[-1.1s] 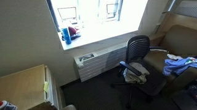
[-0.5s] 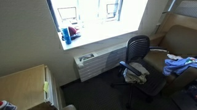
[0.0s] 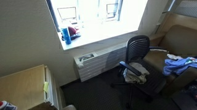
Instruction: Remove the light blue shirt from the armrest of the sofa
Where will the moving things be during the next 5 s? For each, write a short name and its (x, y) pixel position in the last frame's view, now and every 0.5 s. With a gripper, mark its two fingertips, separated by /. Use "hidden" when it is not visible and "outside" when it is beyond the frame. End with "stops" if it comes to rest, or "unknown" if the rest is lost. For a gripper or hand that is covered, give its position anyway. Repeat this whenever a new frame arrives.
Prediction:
light blue shirt: (180, 65) (180, 65) (180, 65) (180, 65) (180, 65) (180, 65) (180, 65) (180, 65) (179, 65) (177, 66) (174, 68)
black robot gripper: outside outside outside outside outside outside outside (195, 62)/(196, 60) (193, 57)/(195, 58) (191, 52)/(194, 54) (191, 48)/(194, 50)

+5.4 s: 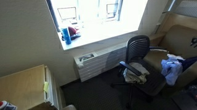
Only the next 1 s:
light blue shirt: (172, 70) (163, 75) (149, 89)
black robot gripper: (190, 46)/(194, 47) (190, 48)/(191, 47) (192, 51)/(193, 50)

